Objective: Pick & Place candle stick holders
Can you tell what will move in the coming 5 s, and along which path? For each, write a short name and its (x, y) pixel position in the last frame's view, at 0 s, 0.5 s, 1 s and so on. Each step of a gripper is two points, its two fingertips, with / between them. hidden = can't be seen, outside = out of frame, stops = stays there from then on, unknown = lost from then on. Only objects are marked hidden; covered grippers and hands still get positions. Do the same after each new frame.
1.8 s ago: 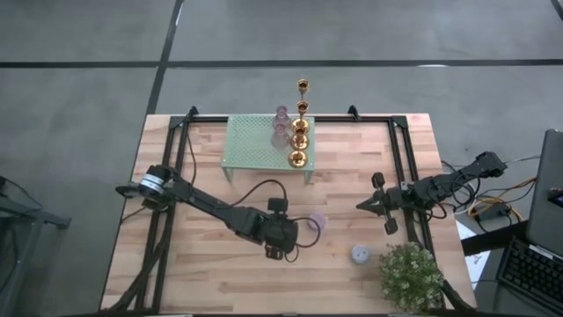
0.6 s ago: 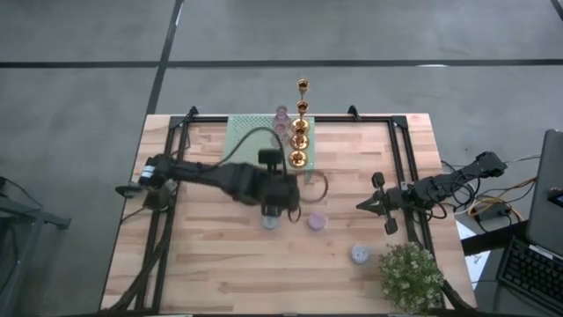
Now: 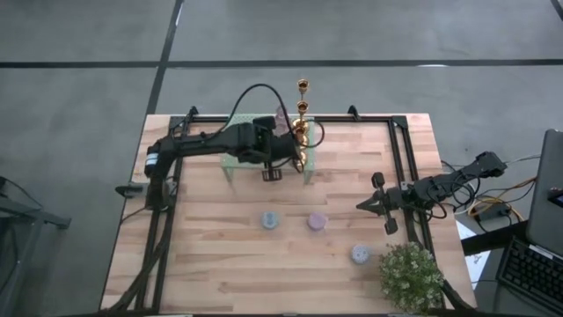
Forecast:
robot's left gripper: (276, 146)/(276, 147) (279, 148)/(279, 149) (278, 146)/(279, 148) (279, 146)/(279, 148) (278, 144)/(278, 146) (276, 156)/(278, 164) (271, 184)/(275, 204) (271, 205)/(274, 221) (272, 214)/(275, 230) stops

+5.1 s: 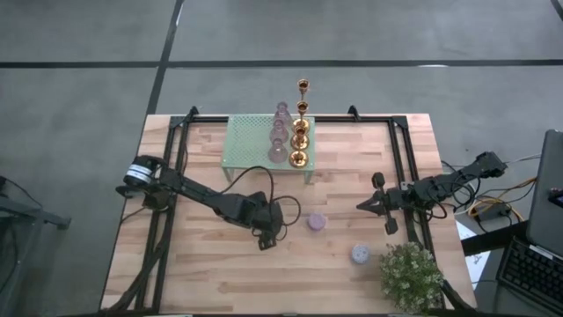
light blue candle: hidden hidden hidden hidden hidden hidden (252, 163) (249, 135) (250, 123) stops
robot's left gripper: (271, 218)/(274, 233) (273, 218)/(279, 234) (271, 216)/(278, 236) (271, 217)/(276, 235) (273, 218)/(278, 234) (270, 213)/(274, 229) (252, 167)/(261, 181) (244, 125)/(257, 135) (247, 125)/(259, 133) (245, 122)/(259, 133) (242, 117)/(257, 128)

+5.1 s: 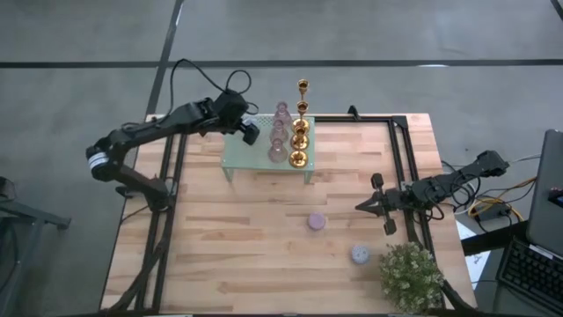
pink-purple candle: (317, 221) (317, 221) (317, 221) (317, 221) (318, 222) (318, 223) (316, 223) (318, 223) (318, 223) (311, 230) (280, 215)
robot's left gripper: (242, 117)/(257, 128) (256, 143)/(265, 158) (274, 179)/(277, 189) (301, 197)/(302, 208) (318, 206)/(320, 228) (318, 207)/(321, 229) (318, 207)/(321, 229) (319, 210)/(321, 229) (319, 214)/(322, 230) (315, 221)/(316, 239) (291, 218)/(292, 236)

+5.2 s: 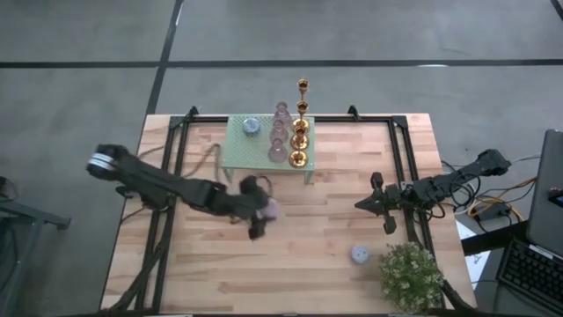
pink-purple candle: (267, 209) (248, 160) (248, 147) (251, 143) (252, 140) (253, 140) (258, 145) (260, 148) (260, 146) (260, 144) (257, 139)
robot's left gripper: (274, 199)/(278, 217) (248, 151)/(259, 163) (244, 138)/(257, 148) (248, 136)/(261, 144) (247, 132)/(260, 140) (249, 132)/(264, 141) (251, 137)/(266, 149) (244, 142)/(256, 153) (266, 155)/(270, 160) (264, 149)/(267, 151) (255, 146)/(259, 148)

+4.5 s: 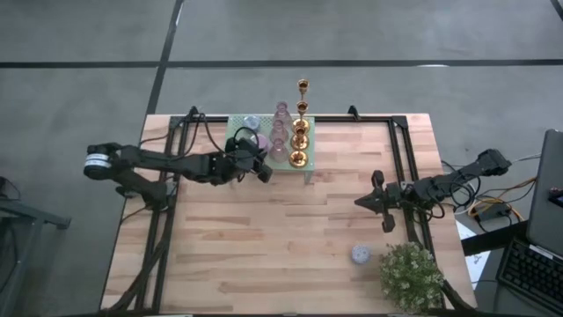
robot's left gripper: (264, 149)/(267, 151) (255, 146)/(259, 148) (257, 145)/(260, 147) (267, 153)/(270, 156) (255, 187)/(256, 191) (236, 193)/(236, 196) (224, 193)/(224, 196) stops
robot's right gripper: (354, 203)/(354, 202) (354, 203)/(354, 203) (354, 203)/(354, 203) (354, 203)/(354, 203) (354, 208)/(354, 208) (350, 216)/(350, 216) (350, 232)/(349, 224) (360, 259)/(357, 240) (362, 264)/(359, 242) (360, 266)/(357, 244) (357, 264)/(353, 248)

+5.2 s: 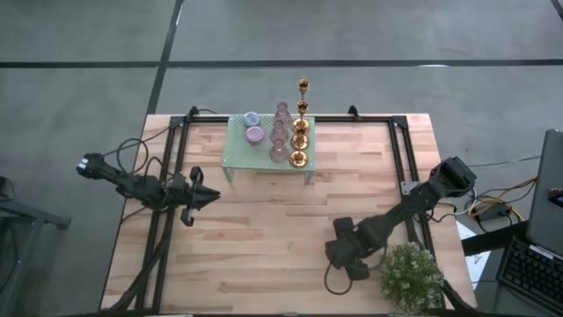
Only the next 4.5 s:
robot's left gripper: (221, 195)/(220, 198) (221, 195)/(220, 198) (221, 195)/(221, 198) (221, 196)/(221, 198) (221, 196)/(221, 198) (221, 196)/(221, 198) (221, 196)/(221, 198) (221, 196)/(221, 198) (221, 190)/(221, 193) (217, 179)/(217, 182)
robot's right gripper: (346, 263)/(341, 245) (304, 243)/(300, 225) (278, 233)/(274, 216) (268, 229)/(264, 213) (267, 233)/(262, 212) (279, 227)/(276, 206) (291, 216)/(290, 208) (304, 206)/(304, 206) (328, 198)/(328, 198) (342, 196)/(342, 196)

